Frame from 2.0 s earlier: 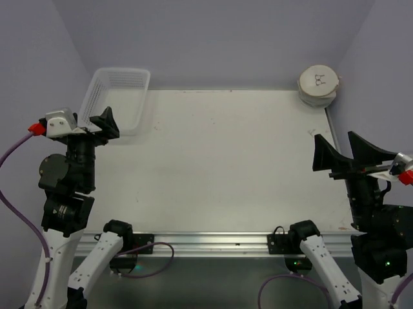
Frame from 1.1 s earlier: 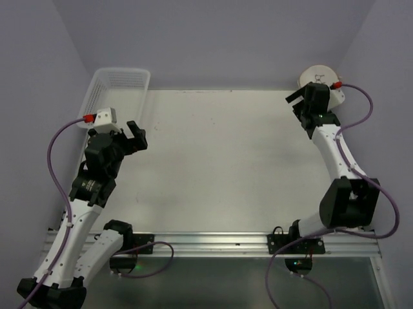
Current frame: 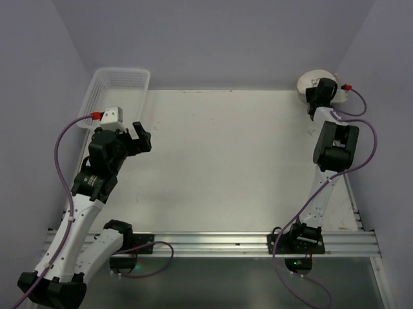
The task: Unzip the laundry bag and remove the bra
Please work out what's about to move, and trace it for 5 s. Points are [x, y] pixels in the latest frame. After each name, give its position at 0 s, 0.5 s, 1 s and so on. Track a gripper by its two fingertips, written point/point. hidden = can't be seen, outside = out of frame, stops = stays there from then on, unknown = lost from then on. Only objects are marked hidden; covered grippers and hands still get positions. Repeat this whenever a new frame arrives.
round white mesh laundry bag: [317, 88] [249, 115] [210, 155] [207, 162] [205, 167] [204, 164] [204, 164] [206, 161] [206, 159] stops
robot's left gripper: [125, 136]/[149, 133] [135, 138]/[157, 138] [155, 146]/[173, 148] [174, 160]/[189, 159] [176, 162]/[192, 159] [178, 166]/[192, 163] [185, 164]/[189, 163] [198, 140]/[202, 141] [179, 128]/[197, 127] [181, 169]/[195, 162] [191, 163]/[191, 163]
robot's right gripper: [309, 90]/[309, 90] [249, 112]/[249, 113] [216, 159]/[218, 160] [224, 169]/[224, 169] [209, 173]/[216, 175] [217, 135]/[231, 133] [216, 164]/[217, 164] [211, 165]/[212, 166] [206, 158]/[221, 159] [232, 145]/[250, 141] [225, 151]/[238, 145]

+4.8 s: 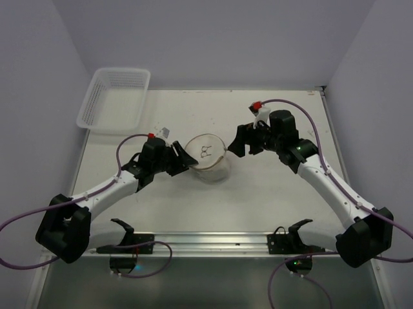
round white mesh laundry bag: [208, 158] [204, 154] [203, 152] [204, 152] [204, 153] [204, 153] [207, 149] [215, 149] [217, 149] [215, 149] [219, 148]
robot's left gripper: [189, 167]/[197, 162] [188, 156]/[188, 156] [187, 152]/[187, 152] [189, 153]/[189, 153] [189, 154]/[189, 154] [188, 154]/[188, 154] [189, 149]/[189, 149] [184, 141]/[199, 136] [201, 156]/[210, 153] [202, 153]/[202, 153] [200, 143]/[200, 143]
robot's right gripper: [229, 148]/[244, 142] [225, 161]/[235, 154] [221, 169]/[227, 166] [219, 167]/[223, 165] [219, 166]/[222, 165] [224, 163]/[224, 163] [228, 160]/[228, 160] [217, 168]/[217, 168] [215, 168]/[215, 168] [223, 165]/[223, 165] [228, 163]/[228, 163]

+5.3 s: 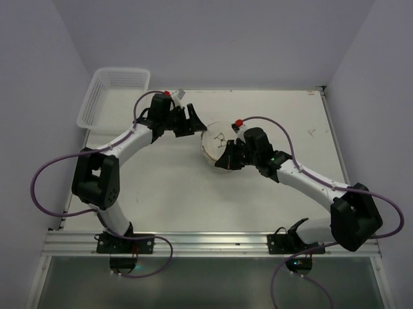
robot's left gripper: [195, 132]/[207, 129] [203, 153]/[214, 148] [208, 152]/[208, 152] [201, 144]/[201, 144] [197, 125]/[210, 121] [204, 155]/[208, 153] [205, 149]/[205, 149] [202, 126]/[209, 125] [188, 142]/[202, 137] [205, 150]/[205, 150] [202, 142]/[202, 142]
robot's right gripper: [216, 164]/[216, 164] [211, 165]/[211, 165] [220, 167]/[220, 167] [236, 162]/[237, 162] [207, 163]/[207, 163] [206, 161]/[206, 161] [239, 164]/[239, 164] [220, 162]/[220, 162] [206, 156]/[206, 156] [214, 162]/[214, 162] [236, 161]/[237, 161]

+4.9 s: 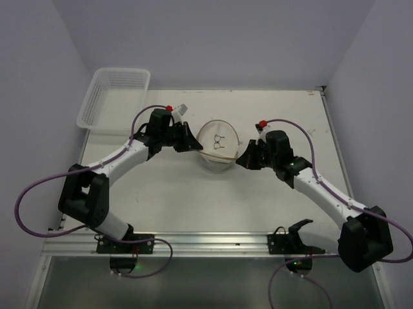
round white mesh laundry bag: [217, 146] [216, 145] [216, 146] [217, 150] [211, 153] [212, 154] [212, 154] [212, 154] [213, 154] [217, 155] [226, 161]
robot's left gripper: [201, 147]/[201, 147] [191, 130]/[205, 126] [201, 152]/[203, 152] [206, 158]/[206, 158] [187, 164]/[201, 160] [173, 156]/[183, 152] [172, 163]/[183, 159] [172, 164]/[182, 160] [172, 160]/[183, 157] [172, 142]/[184, 140] [193, 132]/[207, 135]
robot's right gripper: [238, 161]/[238, 161] [214, 162]/[214, 162] [207, 162]/[207, 162] [224, 163]/[224, 163] [224, 156]/[238, 153] [205, 139]/[218, 134] [193, 153]/[199, 149] [195, 153]/[196, 152] [201, 144]/[201, 144] [240, 153]/[242, 153] [257, 178]/[274, 188]

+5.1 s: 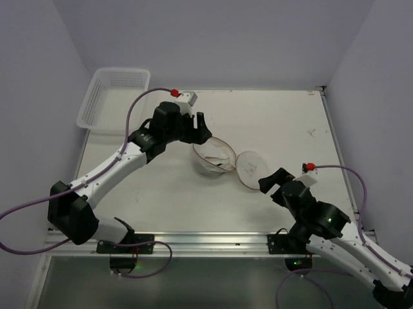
white bra: [213, 156] [213, 156] [213, 156] [213, 156] [214, 156] [215, 156] [216, 137] [185, 103] [135, 67] [118, 78] [116, 91]
robot's left gripper: [197, 131]/[211, 134] [214, 142]/[230, 151] [206, 142]/[222, 155] [210, 150]/[214, 153] [211, 155]/[211, 155] [210, 146]/[210, 146] [215, 109]/[215, 109] [188, 73]/[188, 73] [122, 39]/[122, 39] [103, 47]/[103, 47] [109, 81]/[111, 80]
robot's right gripper: [260, 180]/[277, 190] [252, 177]/[271, 185] [241, 168]/[259, 176] [237, 164]/[254, 172] [229, 159]/[243, 165] [234, 164]/[234, 164] stops

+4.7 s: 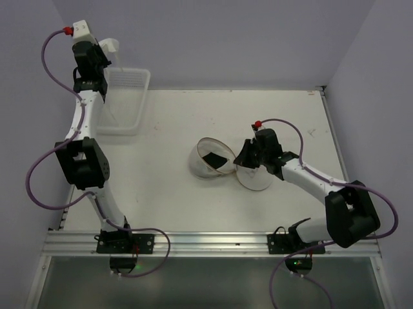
white bra: [114, 85] [118, 96] [122, 107] stops
black bra: [214, 161] [214, 161] [214, 161] [214, 161] [214, 161] [214, 162] [212, 163] [215, 161] [221, 154] [229, 156] [236, 158]
robot's left gripper: [99, 52]/[99, 52] [109, 92]/[124, 88] [149, 81]/[170, 79] [210, 130]/[230, 136] [214, 153]/[226, 158] [209, 162]/[222, 167] [215, 166]/[215, 166] [218, 155]/[218, 155] [225, 141]/[225, 141] [236, 146]/[236, 146] [245, 141]/[245, 141]
robot's right gripper: [235, 161]/[235, 161] [234, 163]/[235, 163] [233, 162]/[238, 163] [231, 167]/[239, 169] [230, 166]/[238, 169] [229, 167]/[238, 170] [228, 167]/[237, 169] [225, 163]/[233, 165] [230, 162]/[232, 163] [234, 161]/[235, 162] [226, 168]/[228, 168]

